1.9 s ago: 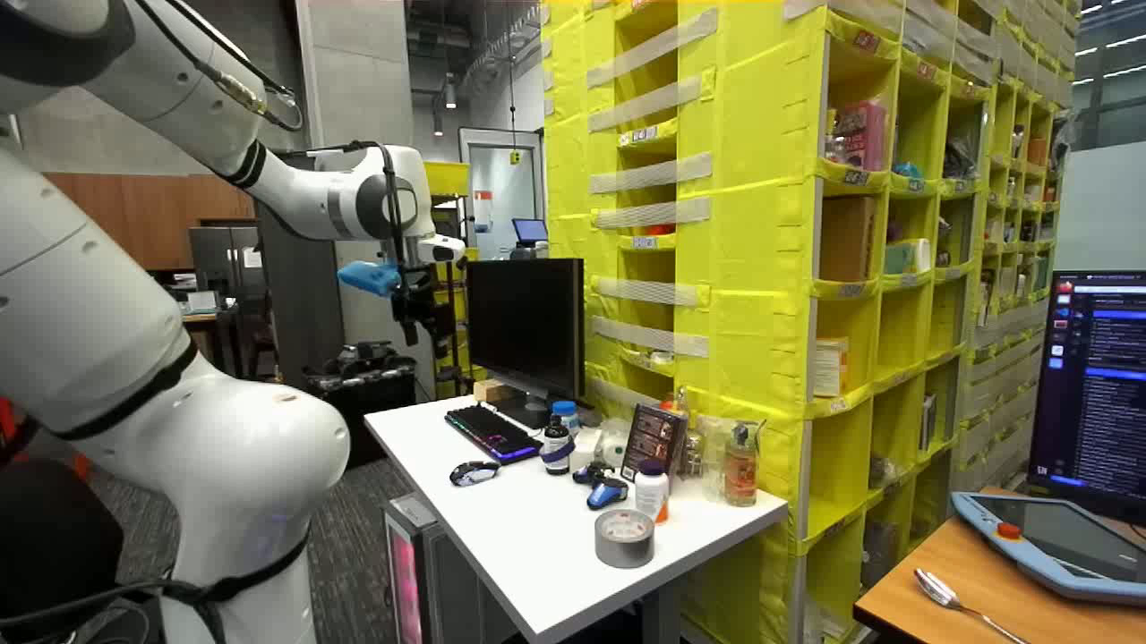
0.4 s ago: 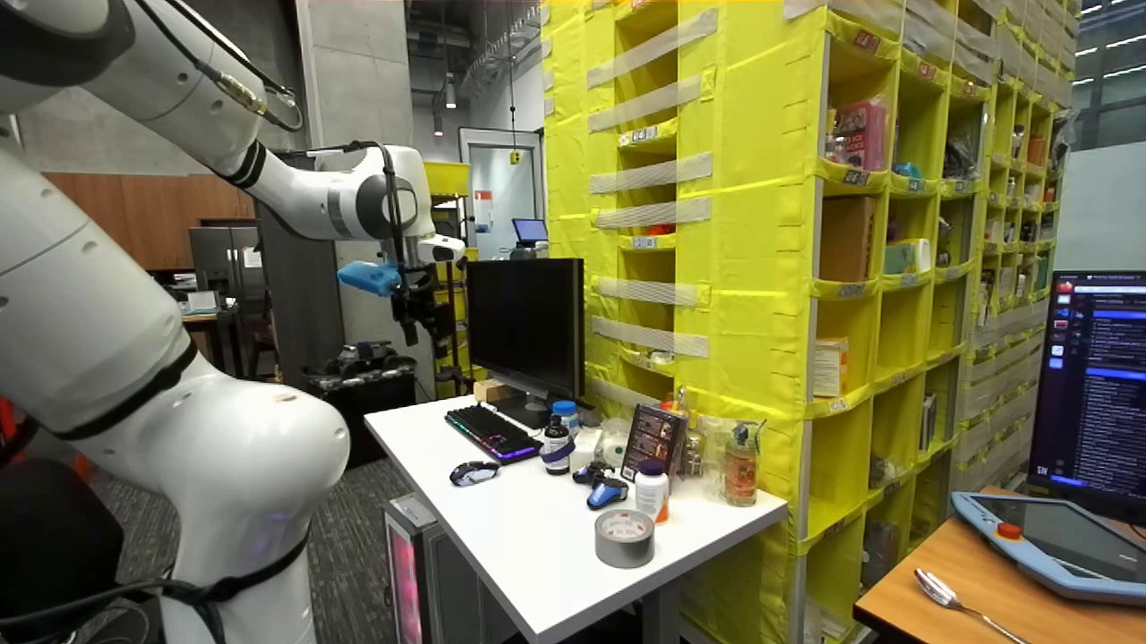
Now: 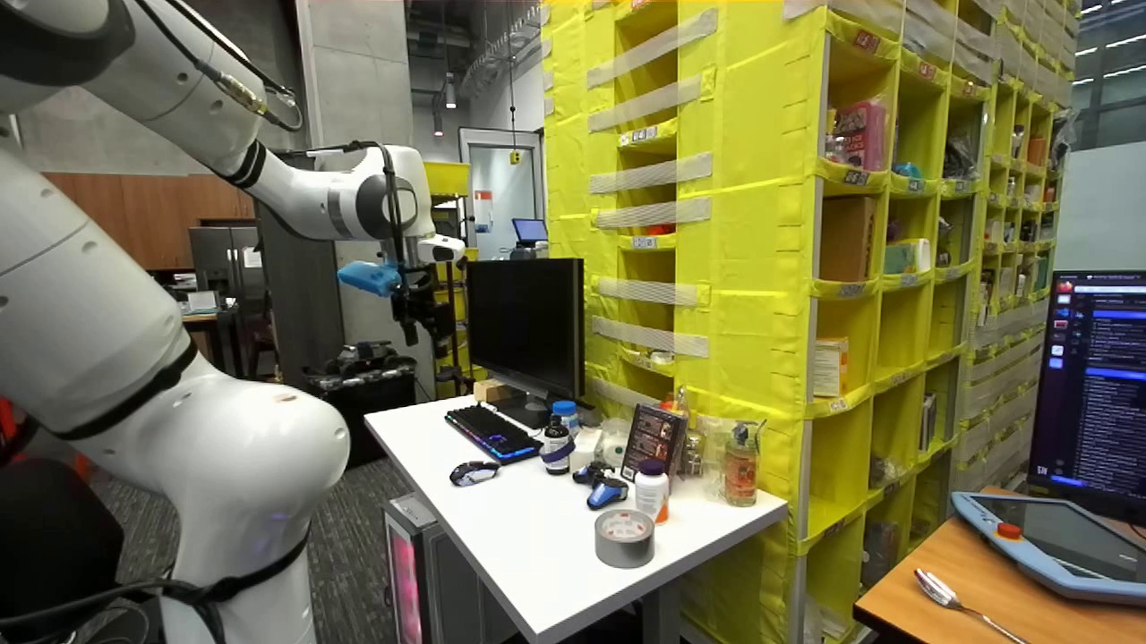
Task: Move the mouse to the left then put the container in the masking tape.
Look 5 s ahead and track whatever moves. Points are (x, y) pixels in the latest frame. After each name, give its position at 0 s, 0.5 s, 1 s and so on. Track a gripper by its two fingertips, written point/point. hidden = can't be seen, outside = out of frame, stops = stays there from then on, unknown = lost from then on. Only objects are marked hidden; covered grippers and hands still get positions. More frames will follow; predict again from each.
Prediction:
gripper: (442, 359)/(415, 347) (439, 356)/(412, 345) (460, 332)/(429, 328) (467, 310)/(435, 312) (451, 303)/(421, 309) (453, 318)/(423, 325) (462, 317)/(433, 323) (462, 338)/(438, 338) (465, 345)/(442, 344) (466, 349)/(442, 347) (483, 377)/(461, 375)

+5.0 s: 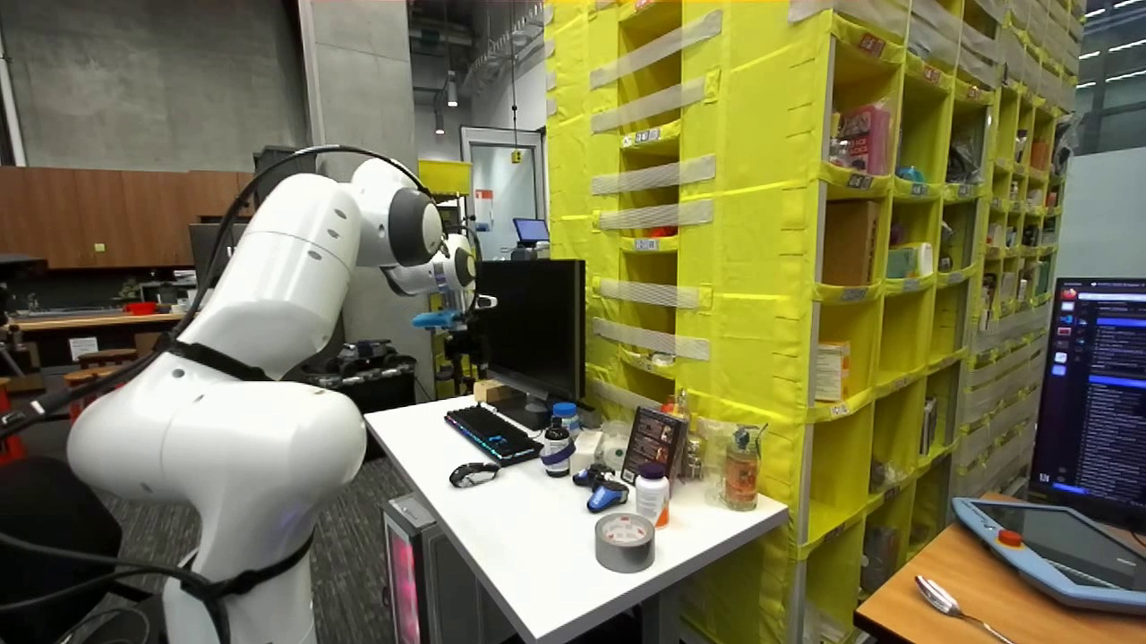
gripper: (483, 377)/(461, 375) (484, 402)/(465, 398) (469, 428)/(452, 422) (462, 463)/(445, 454) (454, 489)/(437, 478) (446, 465)/(427, 456) (447, 454)/(428, 446) (450, 456)/(431, 448) (469, 460)/(452, 451) (468, 461)/(451, 452) (475, 480)/(459, 470)

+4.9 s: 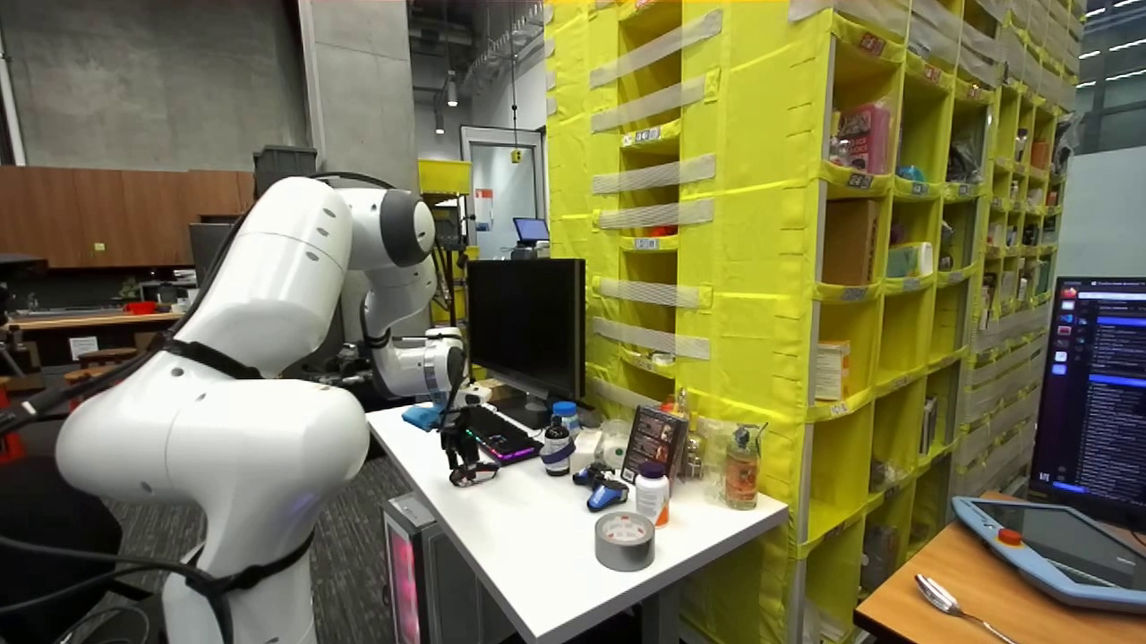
black and white computer mouse: (473, 472) (476, 474) (467, 471) (456, 467) (446, 463) stops
gripper: (471, 476)/(455, 466) (476, 482)/(464, 474) (473, 473)/(463, 467) (466, 465)/(456, 460) (445, 448)/(432, 445) (439, 436)/(424, 435) (440, 432)/(422, 431) (441, 432)/(421, 431) (441, 427)/(419, 424) (463, 408)/(443, 402) (505, 409)/(486, 401)

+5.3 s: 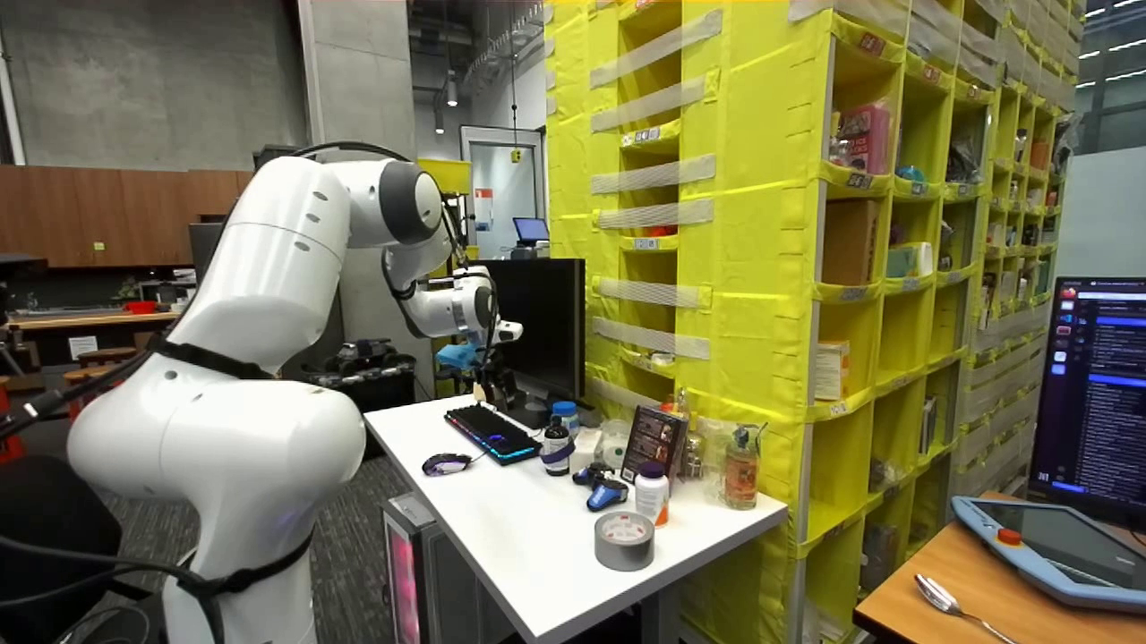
gripper: (510, 408)/(492, 400) (514, 422)/(499, 411) (526, 445)/(514, 430) (527, 458)/(519, 443) (518, 457)/(511, 442) (521, 458)/(513, 444) (551, 455)/(546, 440) (568, 468)/(568, 452) (606, 459)/(600, 443) (632, 460)/(623, 445) (647, 480)/(640, 467)

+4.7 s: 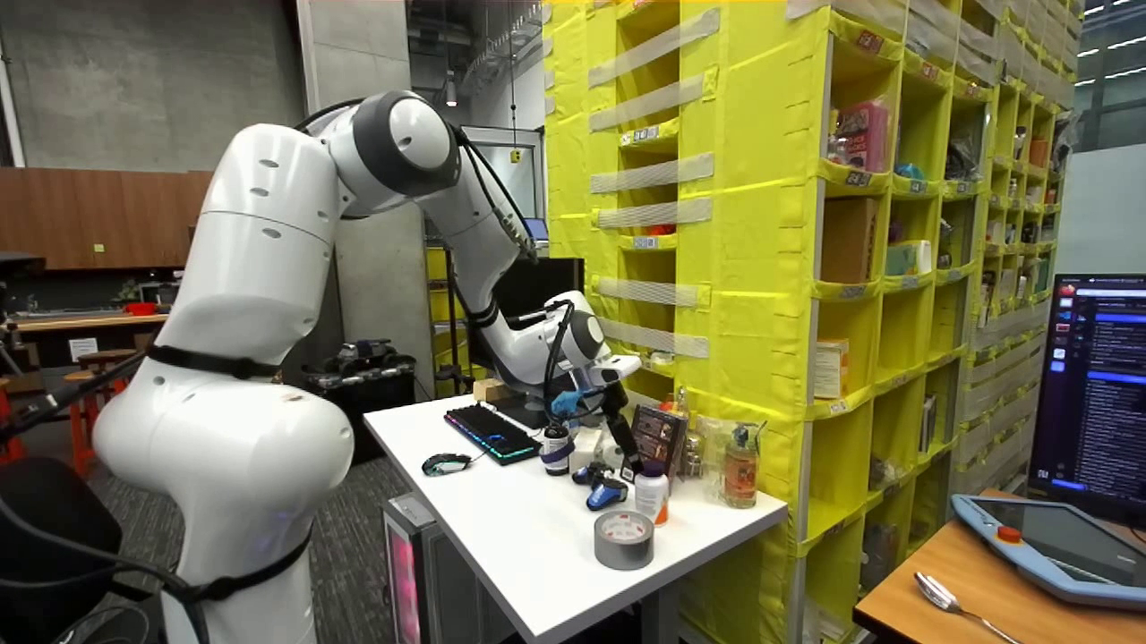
gripper: (640, 471)/(632, 458) (648, 475)/(640, 461) (643, 470)/(634, 454) (643, 470)/(634, 454) (651, 462)/(641, 447) (652, 470)/(641, 456) (673, 486)/(663, 474) (684, 475)/(680, 471) (690, 469)/(682, 458) (678, 475)/(668, 461) (668, 486)/(658, 473)

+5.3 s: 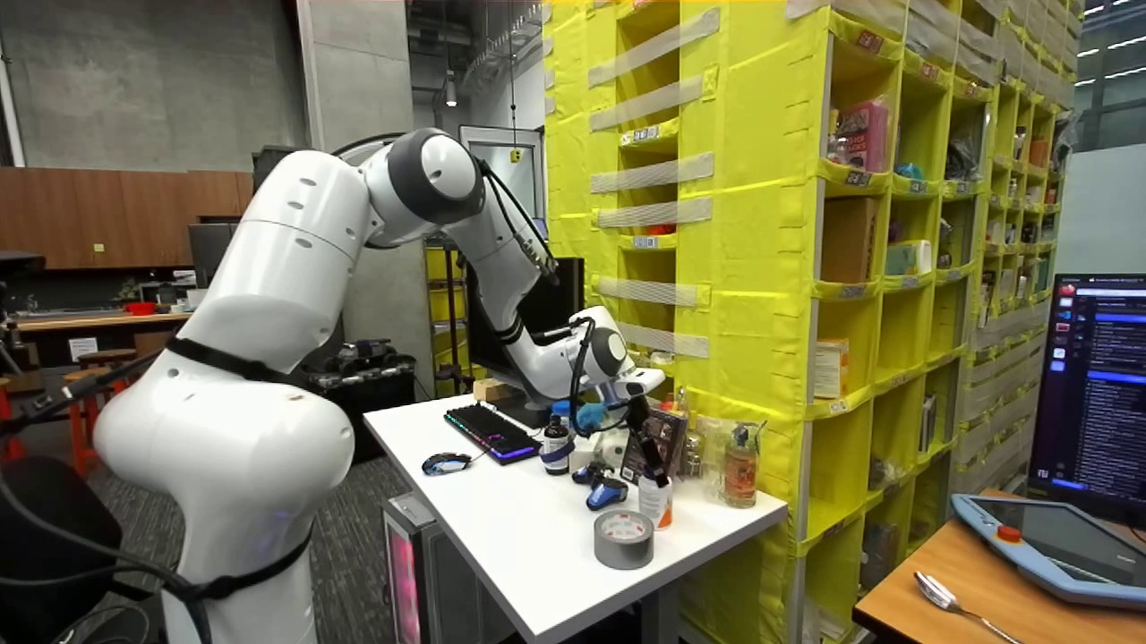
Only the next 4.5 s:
white and orange bottle with purple cap: (655, 495) (652, 494) (659, 485) (667, 475) (663, 476) (648, 483) (633, 484) (617, 485) (616, 489) (618, 495)
gripper: (664, 484)/(657, 474) (661, 482)/(654, 472) (669, 472)/(662, 462) (675, 460)/(670, 450) (671, 455)/(669, 446) (652, 472)/(653, 463) (635, 486)/(638, 479) (623, 468)/(624, 460) stops

